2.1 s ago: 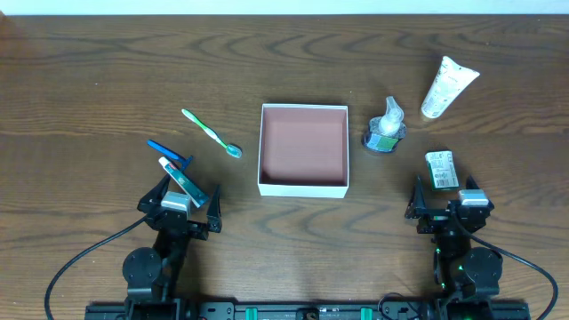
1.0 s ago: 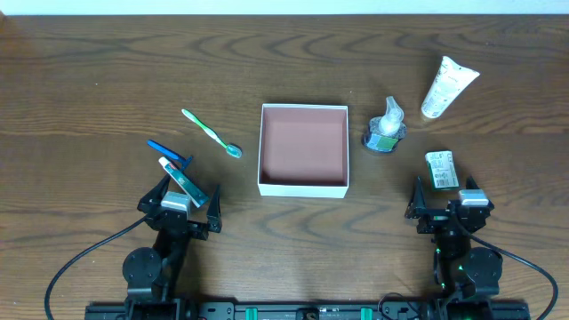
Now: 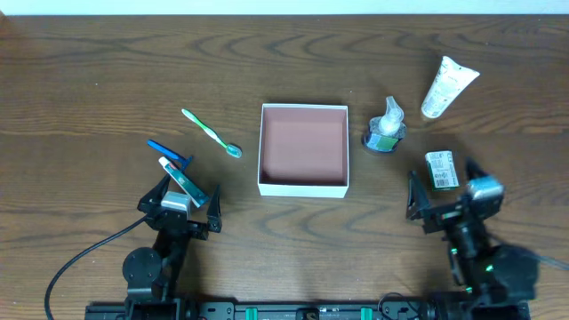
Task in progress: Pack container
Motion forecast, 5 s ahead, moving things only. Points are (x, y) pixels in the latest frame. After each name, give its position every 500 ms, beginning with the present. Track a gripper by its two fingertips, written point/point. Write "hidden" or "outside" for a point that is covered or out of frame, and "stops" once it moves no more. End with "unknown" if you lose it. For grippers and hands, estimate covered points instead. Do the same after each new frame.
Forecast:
clear soap pump bottle: (385, 129) (385, 129) (385, 129) (385, 129) (385, 129) (386, 131) (390, 127) (361, 100) (319, 100) (288, 119) (286, 119)
robot's right gripper: (412, 170)/(465, 158) (396, 124)/(442, 116) (383, 124)/(423, 112) (379, 112)/(416, 104) (380, 114)/(411, 109) (386, 109)/(395, 108) (387, 110)/(395, 109) (386, 64)/(395, 61) (293, 84)/(301, 80) (283, 99)/(291, 97) (280, 98)/(288, 97)

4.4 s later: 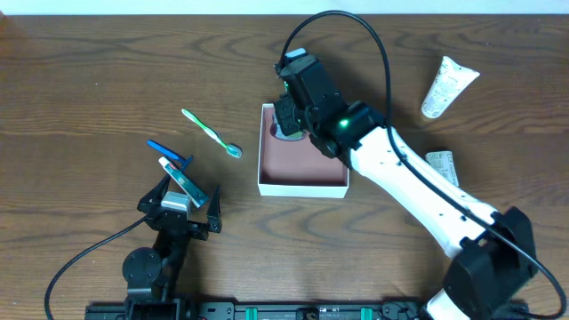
robot's right gripper: (285, 99)/(292, 96) (280, 100)/(288, 98) (280, 100)/(288, 98) (271, 99)/(290, 94) (260, 95)/(290, 85) (302, 54)/(354, 44) (446, 33)/(502, 41) (464, 56)/(512, 63) (445, 62)/(479, 62) (453, 67)/(459, 67) (455, 67)/(455, 67)

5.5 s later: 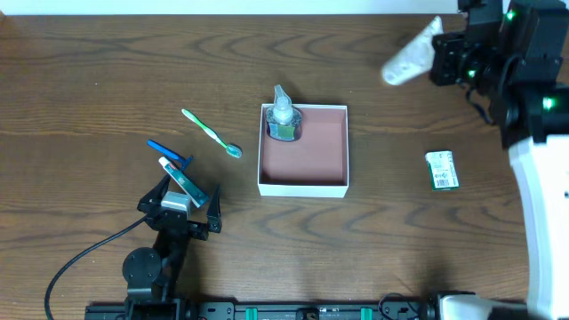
white lotion tube: (417, 55) (341, 84) (324, 104) (317, 103) (314, 103) stops
robot's right gripper: (432, 37)/(432, 37) (353, 66)/(353, 66) (330, 84)/(330, 84) (322, 83)/(322, 83) (319, 83)/(319, 83) (314, 82)/(314, 82) (293, 82)/(330, 79) (326, 96)/(368, 92) (363, 139)/(401, 141) (355, 159)/(390, 160) (352, 170)/(385, 170)

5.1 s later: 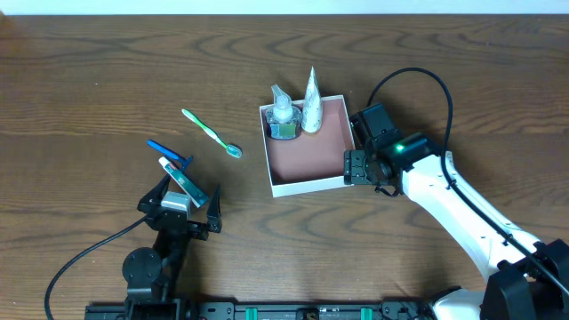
small green and white soap pack: (442, 170) (442, 170) (442, 170) (442, 170) (442, 170) (442, 170) (442, 170) (439, 170) (440, 174) (438, 135) (352, 135)
robot's right gripper: (352, 170)/(385, 171) (349, 176)/(381, 176) (347, 178)/(379, 178) (352, 161)/(388, 163) (429, 137)/(475, 153) (436, 160)/(478, 177) (430, 161)/(471, 172) (426, 163)/(455, 170) (431, 167)/(448, 171) (428, 124)/(447, 128) (338, 130)/(355, 127)

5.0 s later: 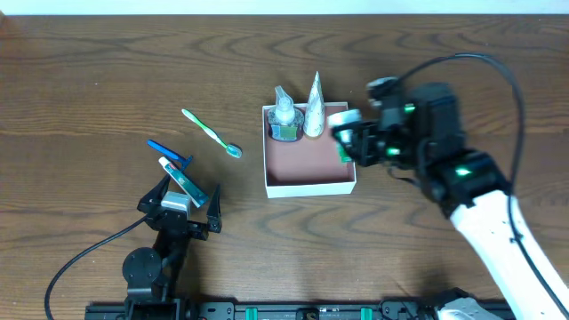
small green and white soap pack: (346, 135) (299, 158) hidden hidden hidden (282, 164) stops
robot's left gripper: (171, 178)/(218, 189) (171, 178)/(218, 189) (171, 178)/(218, 189) (171, 178)/(218, 189) (171, 178)/(218, 189) (171, 178)/(218, 189) (171, 178)/(218, 189) (171, 178)/(218, 189) (173, 182)/(219, 190) (174, 160)/(219, 162) (196, 168)/(234, 164)
robot's right gripper: (329, 132)/(346, 128) (281, 162)/(299, 156) (275, 159)/(293, 156) (275, 160)/(297, 158) (272, 159)/(299, 156) (271, 149)/(301, 145) (364, 119)/(415, 126) (485, 110)/(529, 145) (480, 130)/(516, 163) stops

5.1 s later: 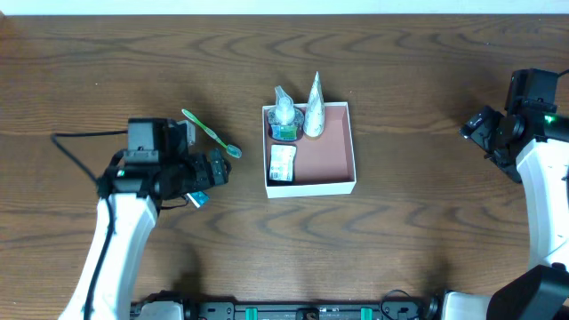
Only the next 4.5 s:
teal toothpaste tube: (184, 182) (184, 182) (184, 182) (184, 184) (185, 189) (200, 140) (300, 137) hidden hidden (341, 152)
robot's left gripper: (192, 174)/(230, 166) (179, 197)/(212, 172) (173, 192)/(192, 174) (177, 192)/(193, 178) (184, 192)/(190, 187) (201, 143)/(209, 141) (302, 139)/(310, 142) (336, 143)/(344, 146) (338, 134)/(346, 136) (340, 138)/(351, 140)

